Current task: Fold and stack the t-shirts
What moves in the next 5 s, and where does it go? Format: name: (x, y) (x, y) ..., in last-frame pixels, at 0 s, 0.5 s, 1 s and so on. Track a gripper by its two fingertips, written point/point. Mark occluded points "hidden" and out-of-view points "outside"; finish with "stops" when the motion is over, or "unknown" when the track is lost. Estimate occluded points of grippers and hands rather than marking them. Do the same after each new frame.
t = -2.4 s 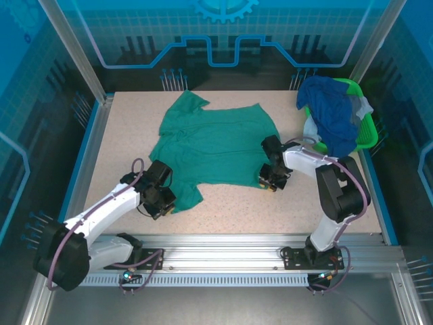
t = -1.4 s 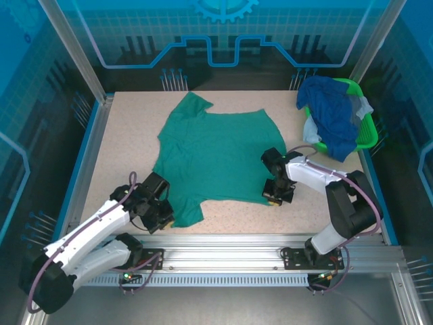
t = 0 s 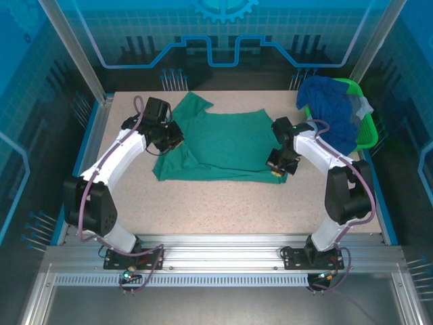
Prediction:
teal t-shirt: (218, 144) (218, 143) (218, 142) (218, 142) (218, 142) (218, 142) (218, 142) (218, 143) (217, 153) (216, 160) (216, 160)
robot's left gripper: (180, 142)/(181, 142) (182, 135)/(182, 135) (181, 133)/(181, 133) (180, 131)/(181, 131) (162, 158)/(172, 149) (160, 178)/(169, 170) (160, 178)/(168, 172) (159, 170)/(160, 170) (155, 187)/(155, 186) (150, 186)/(158, 179) (181, 180)/(187, 171)
robot's right gripper: (276, 174)/(276, 174) (277, 168)/(277, 168) (276, 165)/(276, 165) (274, 158)/(274, 158) (277, 161)/(287, 165) (278, 177)/(289, 182) (279, 177)/(286, 180) (285, 176)/(285, 176) (288, 190)/(288, 190) (282, 184)/(290, 187) (254, 170)/(264, 174)

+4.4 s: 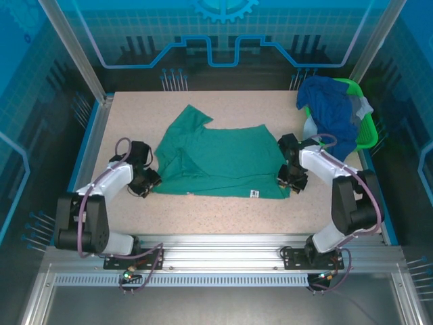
robot's left gripper: (149, 192)/(157, 186) (179, 181)/(186, 171) (188, 168)/(188, 168) (200, 155)/(201, 155) (212, 160)/(212, 160) (201, 158)/(210, 156) (167, 180)/(169, 178) (156, 179)/(163, 174) (156, 195)/(162, 189) (150, 196)/(153, 194) (156, 177)/(161, 173)
robot's right gripper: (285, 188)/(292, 191) (258, 172)/(268, 177) (252, 168)/(261, 172) (253, 168)/(262, 172) (255, 168)/(264, 172) (258, 169)/(265, 173) (264, 178)/(267, 181) (271, 179)/(274, 181) (267, 177)/(270, 179) (273, 183)/(274, 183) (270, 176)/(272, 177)

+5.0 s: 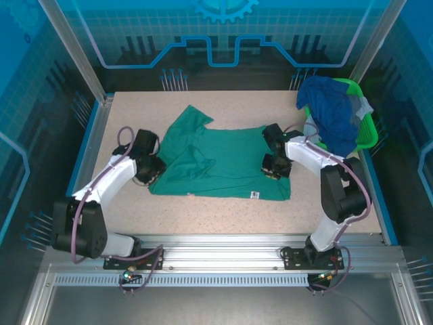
teal t-shirt: (216, 160) (216, 160) (208, 175) stops
robot's left gripper: (156, 178)/(160, 174) (175, 175)/(179, 171) (162, 193)/(165, 188) (164, 130)/(174, 122) (173, 118)/(182, 113) (175, 114)/(184, 110) (178, 122)/(185, 120) (179, 123)/(180, 123) (183, 117)/(183, 117) stops
robot's right gripper: (271, 176)/(272, 177) (258, 173)/(260, 174) (254, 188)/(257, 189) (254, 149)/(260, 151) (258, 140)/(266, 143) (259, 140)/(268, 144) (261, 142)/(270, 146) (261, 141)/(270, 146) (256, 136)/(265, 140) (257, 138)/(260, 139) (260, 138)/(260, 138)

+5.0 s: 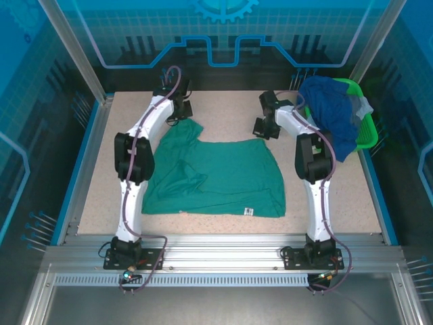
teal t-shirt: (209, 176) (212, 181) (214, 188) stops
robot's left gripper: (180, 117)/(181, 117) (168, 145)/(169, 145) (158, 165)/(159, 165) (158, 178)/(158, 178) (155, 180)/(156, 180) (155, 192)/(155, 192) (153, 194)/(157, 193) (158, 174)/(168, 169) (156, 169)/(162, 164) (150, 170)/(154, 167) (159, 174)/(167, 168)
robot's right gripper: (261, 138)/(261, 138) (265, 149)/(265, 149) (270, 164)/(270, 164) (271, 174)/(271, 174) (272, 173)/(272, 173) (275, 187)/(282, 187) (270, 182)/(272, 183) (262, 183)/(263, 183) (261, 179)/(262, 179) (263, 176)/(265, 176) (251, 172)/(255, 173)

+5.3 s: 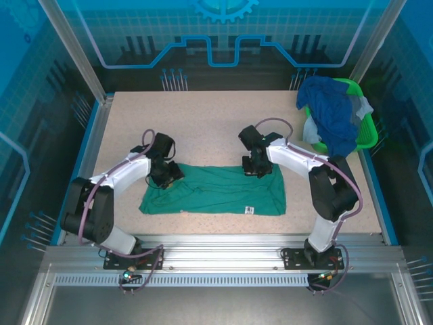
robot's left gripper: (172, 184)/(180, 179) (175, 184)/(183, 180) (185, 187)/(185, 186) (186, 203)/(190, 201) (172, 190)/(177, 186) (179, 210)/(183, 207) (159, 196)/(166, 191) (159, 198)/(164, 194) (161, 195)/(162, 195) (159, 193)/(159, 192) (157, 189)/(161, 187)
robot's right gripper: (250, 174)/(254, 174) (251, 175)/(255, 175) (252, 176)/(255, 176) (252, 176)/(255, 176) (252, 177)/(256, 177) (252, 177)/(256, 177) (253, 178)/(256, 178) (256, 179)/(259, 179) (258, 184)/(262, 184) (260, 187)/(264, 187) (260, 187)/(264, 187)

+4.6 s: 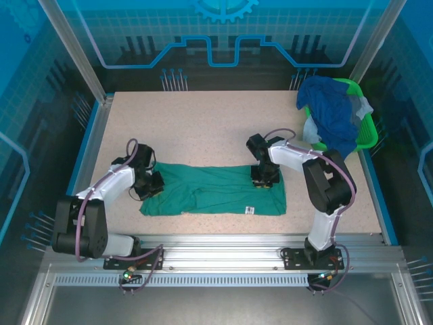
teal t-shirt: (213, 190) (213, 190) (213, 190) (215, 187) (225, 174) (232, 163) (226, 163) (225, 162) (225, 162) (225, 165) (225, 170)
robot's left gripper: (159, 192)/(159, 192) (158, 190)/(161, 189) (157, 189)/(157, 188) (155, 184)/(162, 180) (176, 187)/(180, 183) (207, 127)/(210, 122) (209, 116)/(213, 109) (191, 219)/(200, 211) (197, 214)/(206, 206) (201, 215)/(206, 209) (206, 210)/(206, 209)
robot's right gripper: (260, 187)/(264, 187) (260, 187)/(264, 187) (261, 187)/(264, 187) (262, 178)/(266, 178) (265, 174)/(269, 175) (263, 190)/(267, 191) (240, 178)/(245, 180) (254, 197)/(265, 200) (253, 206)/(265, 211) (251, 208)/(258, 211) (253, 208)/(253, 208)

